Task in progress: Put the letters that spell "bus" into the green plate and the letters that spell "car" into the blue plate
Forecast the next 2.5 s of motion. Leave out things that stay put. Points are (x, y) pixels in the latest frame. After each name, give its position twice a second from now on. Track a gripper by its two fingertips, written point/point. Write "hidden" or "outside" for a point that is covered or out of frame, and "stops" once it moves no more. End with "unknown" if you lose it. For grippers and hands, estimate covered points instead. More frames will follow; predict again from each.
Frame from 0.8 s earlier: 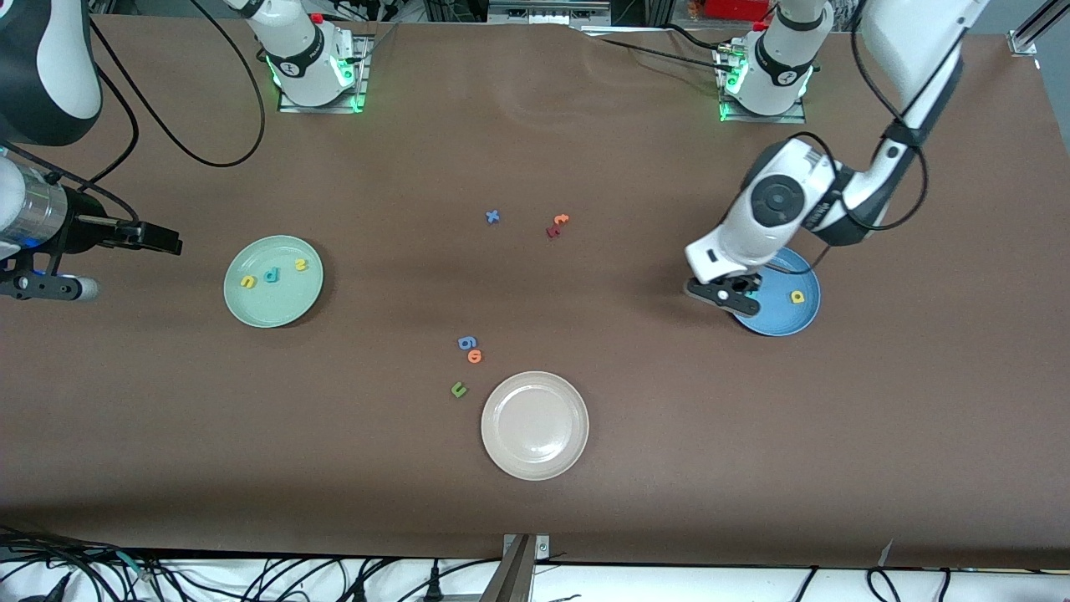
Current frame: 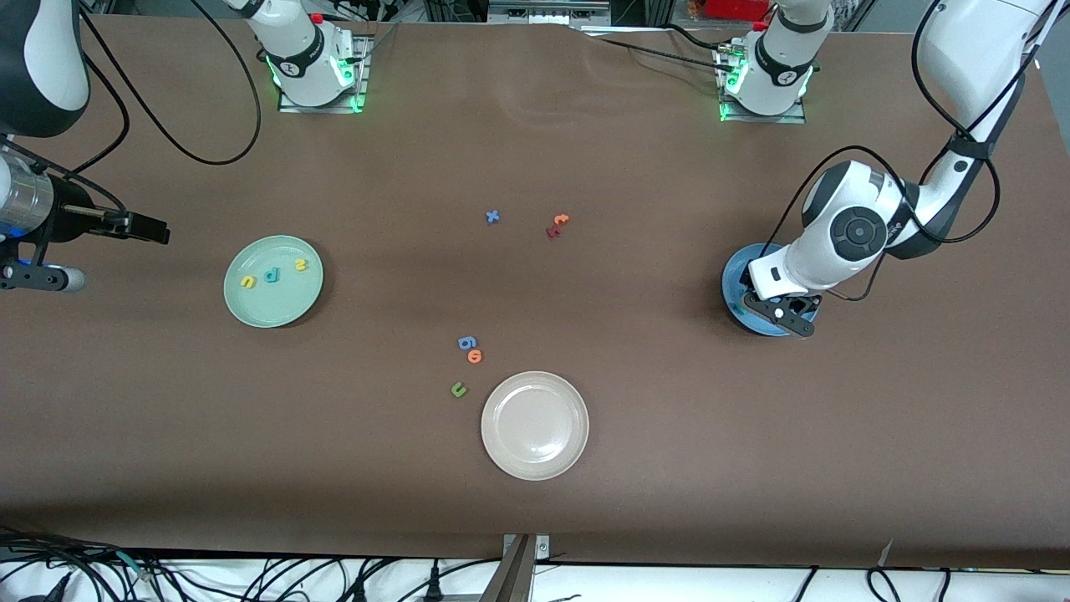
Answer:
robot's left gripper: (750, 290)/(777, 305) (763, 286)/(808, 306) (836, 285)/(892, 302) (907, 267)/(971, 281) (914, 250)/(981, 263) (894, 239)/(961, 250)

